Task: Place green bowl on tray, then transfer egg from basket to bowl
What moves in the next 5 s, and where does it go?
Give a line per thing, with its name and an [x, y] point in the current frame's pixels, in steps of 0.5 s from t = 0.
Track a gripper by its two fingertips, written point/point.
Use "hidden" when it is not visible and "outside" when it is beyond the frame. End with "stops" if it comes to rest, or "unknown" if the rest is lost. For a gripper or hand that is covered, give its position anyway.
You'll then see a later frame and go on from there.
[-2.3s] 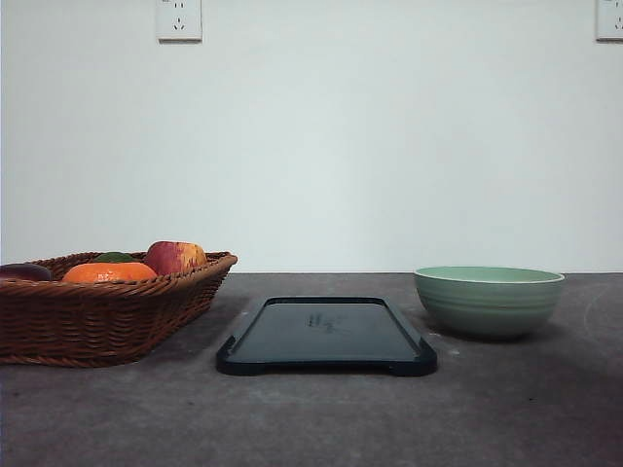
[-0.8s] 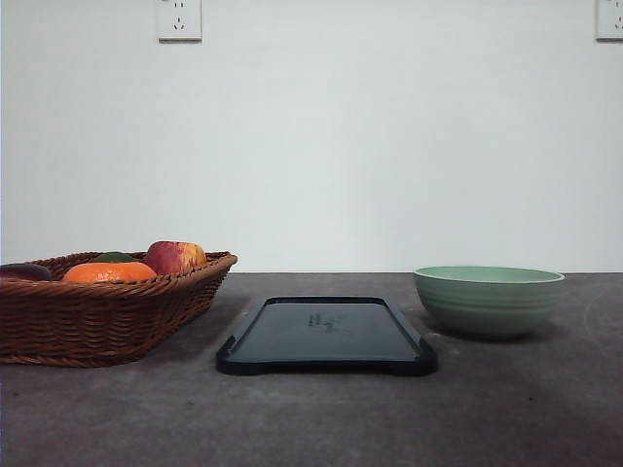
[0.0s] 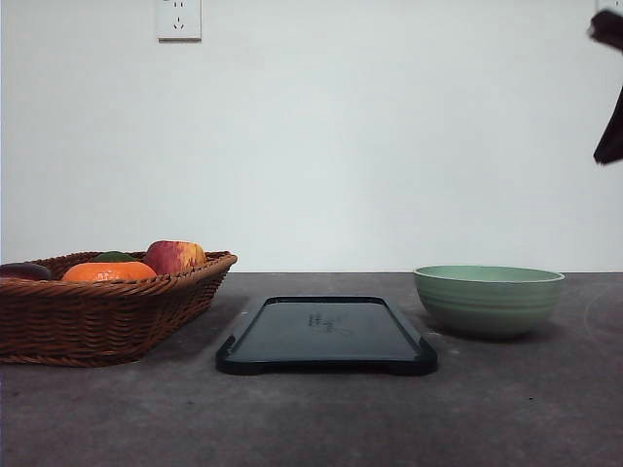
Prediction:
green bowl: [489, 302] [489, 302] [489, 302] [489, 302] [489, 302] [487, 253] [406, 194] [332, 212] [313, 270] [315, 293] [311, 296]
robot's left gripper: outside [10, 165]/[29, 158] [8, 161]/[41, 147] stops
robot's right gripper: [591, 161]/[591, 161] [576, 197]/[609, 209] [567, 177]/[609, 192] [538, 211]/[574, 223] [534, 284]/[555, 290] [552, 288]/[552, 288] [457, 184]/[457, 184] [358, 209]/[358, 209] [359, 266]/[359, 266] [355, 289]/[370, 292] [355, 229]/[374, 233]

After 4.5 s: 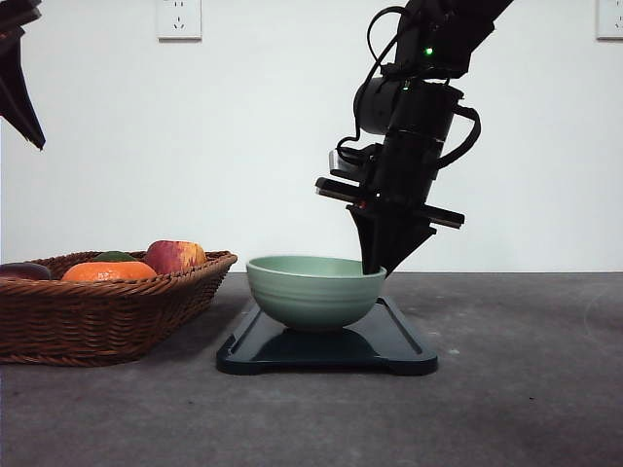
brown egg: hidden hidden hidden hidden hidden hidden hidden hidden hidden [83, 256] [171, 162]
robot's left gripper: [8, 160]/[41, 147] [8, 160]/[42, 147] [6, 163]/[40, 149] [6, 163]/[40, 149] [29, 159]/[62, 144] [73, 180]/[109, 169] [88, 262]/[121, 260] [84, 299]/[117, 299] [96, 298]/[113, 298] [91, 267]/[109, 267] [180, 168]/[196, 164]
robot's right gripper: [355, 289]/[370, 292] [355, 229]/[374, 233] [366, 198]/[385, 203] [442, 201]/[461, 207] [531, 167]/[552, 175] [532, 164]/[553, 172] [533, 166]/[554, 174] stops

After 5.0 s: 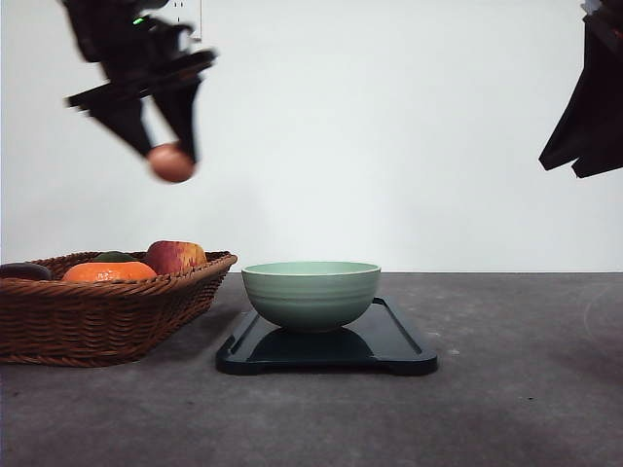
brown egg: [171, 162] [291, 132] [301, 217] [307, 268] hidden hidden hidden hidden hidden hidden hidden
robot's left gripper: [180, 168]/[196, 164] [297, 135]/[313, 129] [316, 230]/[332, 227] [309, 294]/[326, 294] [317, 298]/[333, 298] [315, 303]/[333, 303] [301, 296]/[335, 297] [308, 204]/[343, 197] [305, 120]/[339, 108] [239, 118]/[274, 102] [66, 177]/[110, 158]
robot's right gripper: [537, 167]/[559, 174] [534, 162]/[556, 169] [526, 148]/[548, 155] [527, 148]/[548, 155] [527, 148]/[548, 155] [527, 148]/[548, 155] [527, 149]/[548, 156] [534, 162]/[556, 169] stops

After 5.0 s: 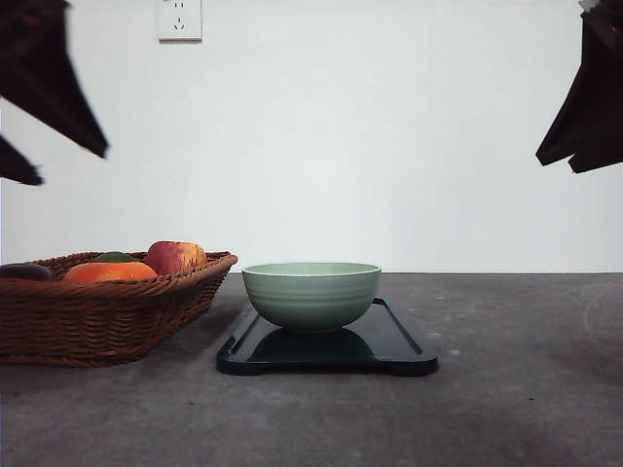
robot's left gripper: [66, 177]/[110, 158] [36, 154]/[36, 154] [33, 156]/[33, 156] outside outside stops
robot's right gripper: [534, 162]/[556, 169] [530, 162]/[532, 162] [520, 144]/[522, 145] [520, 144]/[522, 145] [520, 143]/[522, 143] [519, 141]/[521, 142] [594, 157]/[595, 157] outside outside stops

